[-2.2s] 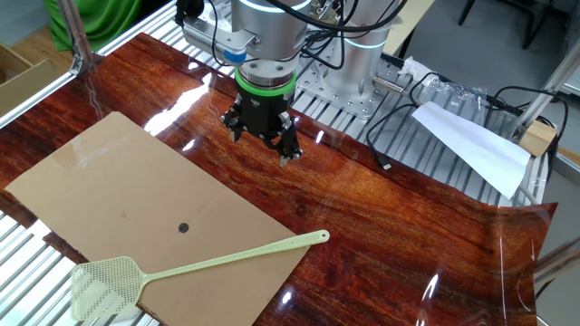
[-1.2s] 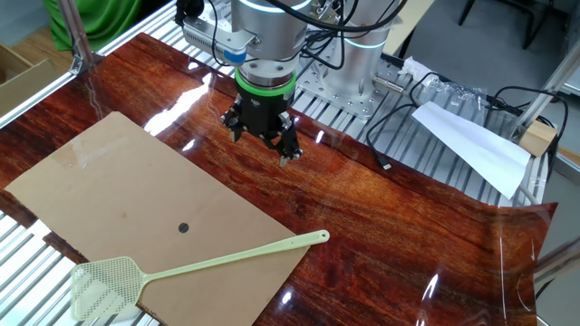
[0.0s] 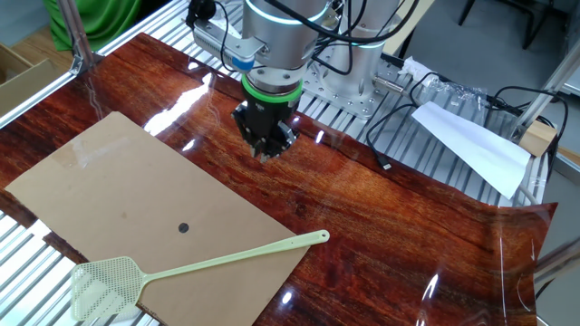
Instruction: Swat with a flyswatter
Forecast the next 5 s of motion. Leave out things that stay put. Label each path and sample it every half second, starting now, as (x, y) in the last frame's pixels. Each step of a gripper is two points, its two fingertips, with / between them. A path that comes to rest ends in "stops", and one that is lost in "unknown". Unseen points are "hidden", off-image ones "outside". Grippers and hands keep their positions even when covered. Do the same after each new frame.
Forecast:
gripper: (266, 162)/(256, 155) (261, 160)/(261, 160) (261, 161)/(261, 161) (262, 165)/(262, 165) (262, 170)/(262, 170) (261, 178)/(261, 178) (260, 186)/(260, 186) (259, 197)/(259, 197) (264, 211)/(264, 211) (263, 220)/(263, 220) (263, 219)/(263, 219)

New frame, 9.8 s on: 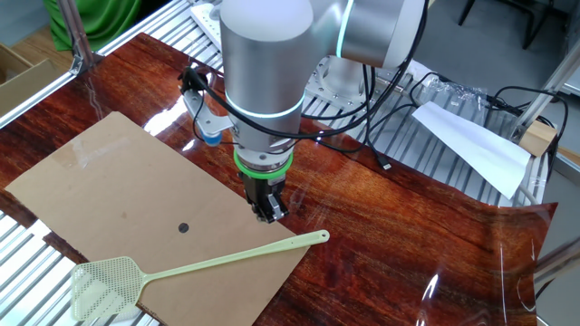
gripper: (263, 220)/(263, 220) (263, 218)/(263, 218) (262, 222)/(262, 222) (263, 238)/(263, 238) (263, 248)/(263, 248) (262, 253)/(262, 253) (262, 255)/(262, 255) (264, 253)/(264, 253) (266, 244)/(266, 244) stops

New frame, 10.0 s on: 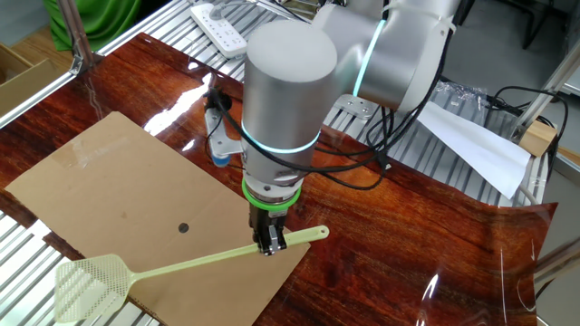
light green flyswatter: (189, 265) (192, 263) (193, 263) (193, 264) (196, 263) (201, 259) (210, 260) (213, 260) (217, 260) (214, 263) (210, 269)
gripper: (264, 251)/(263, 245) (268, 250)/(267, 244) (263, 254)/(262, 248) (267, 257)/(266, 250) (269, 261)/(269, 254) (271, 267)/(272, 260) (278, 273)/(279, 267) (279, 279)/(281, 272) stops

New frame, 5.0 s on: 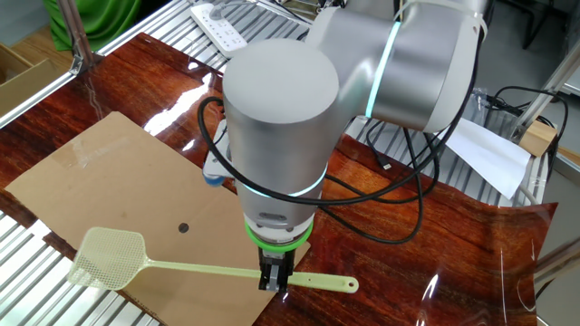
light green flyswatter: (210, 269) (209, 267) (210, 263) (212, 258) (214, 259) (217, 257) (230, 246) (242, 231) (251, 219) (254, 213) (256, 212)
gripper: (278, 282)/(279, 275) (278, 283)/(279, 276) (278, 283)/(279, 276) (277, 282)/(280, 275) (275, 287)/(277, 280) (285, 278)/(287, 271) (298, 263)/(300, 256) (309, 249)/(310, 243) (316, 235)/(317, 229) stops

